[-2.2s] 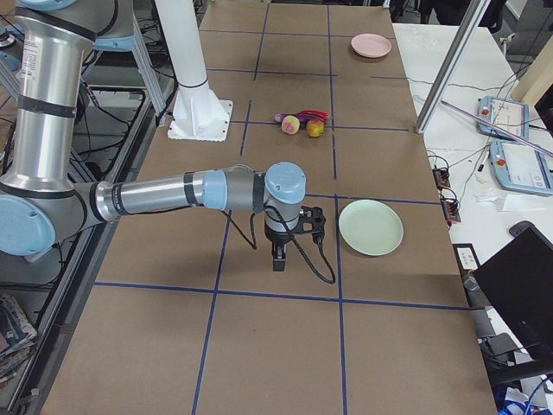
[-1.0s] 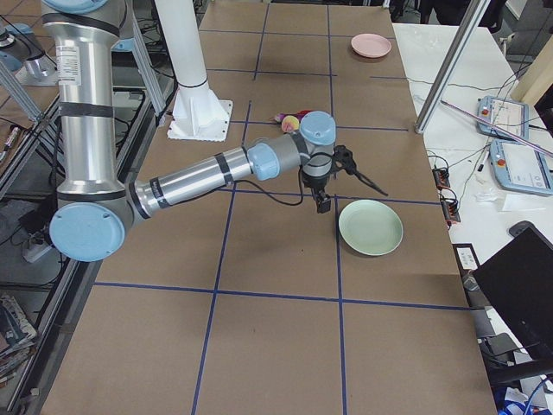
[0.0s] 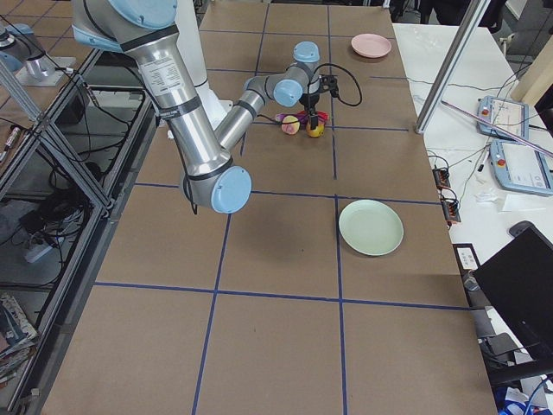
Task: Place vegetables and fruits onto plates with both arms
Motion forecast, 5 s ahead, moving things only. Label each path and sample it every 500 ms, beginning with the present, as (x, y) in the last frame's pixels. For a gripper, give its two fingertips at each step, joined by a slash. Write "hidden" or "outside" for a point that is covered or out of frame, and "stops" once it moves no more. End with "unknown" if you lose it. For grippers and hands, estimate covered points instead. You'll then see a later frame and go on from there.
yellow-pink peach: (290, 124) (290, 124) (291, 124) (291, 124) (294, 126) (318, 134) (339, 147) (349, 181) (359, 214) (358, 227) (356, 229)
robot's right gripper: (307, 110)/(312, 125) (301, 109)/(305, 121) (293, 115)/(297, 126) (289, 117)/(294, 128) (292, 117)/(295, 126) (312, 112)/(317, 122) (344, 149)/(354, 160) (362, 198)/(371, 213) (362, 212)/(369, 228) (360, 214)/(369, 235) (371, 221)/(379, 244)

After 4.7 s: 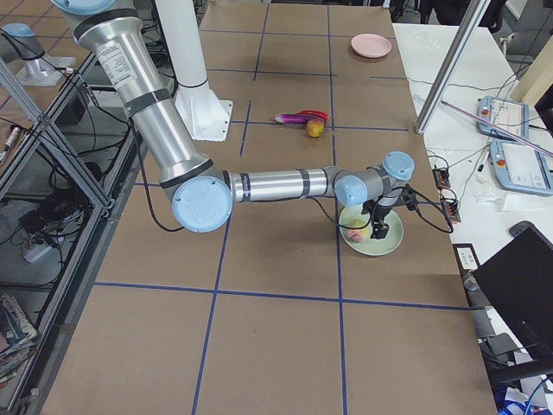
purple eggplant: (299, 118) (299, 118) (299, 118) (299, 118) (299, 118) (299, 118) (299, 118) (299, 118) (306, 111) (334, 85) (356, 62)
robot's left gripper: outside/(303, 3) outside/(304, 3) outside/(307, 2) outside/(320, 2) (320, 29)/(316, 35) (296, 70)/(293, 78) (289, 103)/(289, 114) (289, 113)/(289, 124) (292, 115)/(292, 119) (320, 88)/(321, 91) (357, 53)/(358, 56)
robot's right gripper: (364, 215)/(373, 237) (371, 229)/(379, 254) (352, 252)/(359, 280) (330, 255)/(335, 284) stops

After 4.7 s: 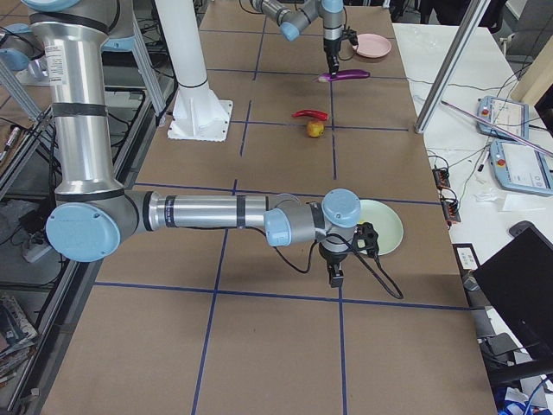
red-yellow pomegranate: (315, 128) (315, 128) (315, 128) (315, 128) (315, 128) (315, 128) (315, 128) (315, 130) (316, 130) (321, 125) (328, 122)
purple eggplant: (345, 75) (364, 54) (376, 39) stops
robot's left gripper: (336, 73)/(338, 76) (364, 44)/(365, 48) (364, 37)/(364, 41) (365, 24)/(362, 34) (365, 24)/(362, 33) (364, 28)/(363, 35) (359, 33)/(360, 39) (358, 34)/(358, 40) stops
robot's right gripper: (328, 253)/(333, 281) (329, 252)/(334, 280) (329, 251)/(335, 279) (329, 240)/(336, 267) (333, 186)/(338, 208) (331, 143)/(333, 161) (328, 123)/(328, 138) (319, 118)/(318, 131) (315, 122)/(314, 134) (315, 122)/(314, 133) (334, 116)/(334, 127)

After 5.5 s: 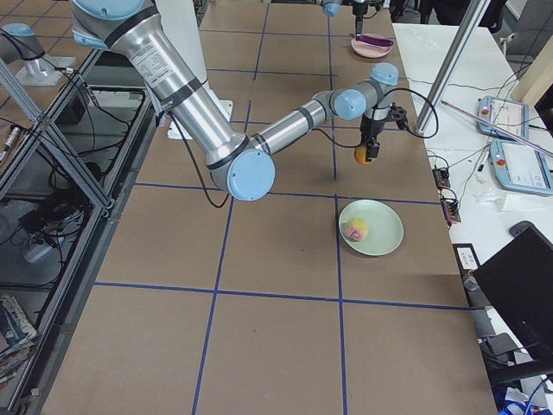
red-yellow pomegranate: (364, 154) (367, 187) (368, 208) (365, 208) stops
red chili pepper: hidden hidden (311, 114) (311, 114) (311, 114) (311, 114) (311, 115) (313, 114) (333, 96) (351, 64) (368, 33)
robot's left gripper: (355, 37)/(355, 43) (355, 37)/(356, 43) (355, 37)/(356, 43) (350, 50)/(352, 55) (334, 77)/(335, 83) (318, 99)/(317, 109) (307, 110)/(305, 120) (306, 114)/(305, 118) (327, 97)/(327, 99) (353, 57)/(354, 59) (361, 34)/(362, 36)
robot's right gripper: (362, 145)/(367, 160) (365, 192)/(373, 209) (370, 197)/(379, 217) (385, 205)/(393, 229) (355, 245)/(363, 272) (330, 259)/(336, 287) stops

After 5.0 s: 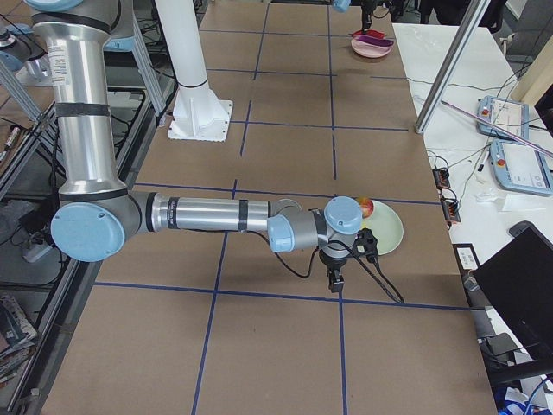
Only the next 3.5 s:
red chili pepper: (368, 34) (368, 26) (367, 33) (366, 42) stops
robot's left gripper: (361, 35)/(362, 37) (361, 26)/(362, 29) (363, 21)/(363, 30) (357, 10)/(355, 19) outside/(327, 0) outside outside outside
robot's right gripper: (327, 259)/(333, 287) (327, 258)/(333, 286) (326, 260)/(332, 288) (324, 260)/(328, 289) (311, 262)/(316, 292) (304, 265)/(307, 296) stops

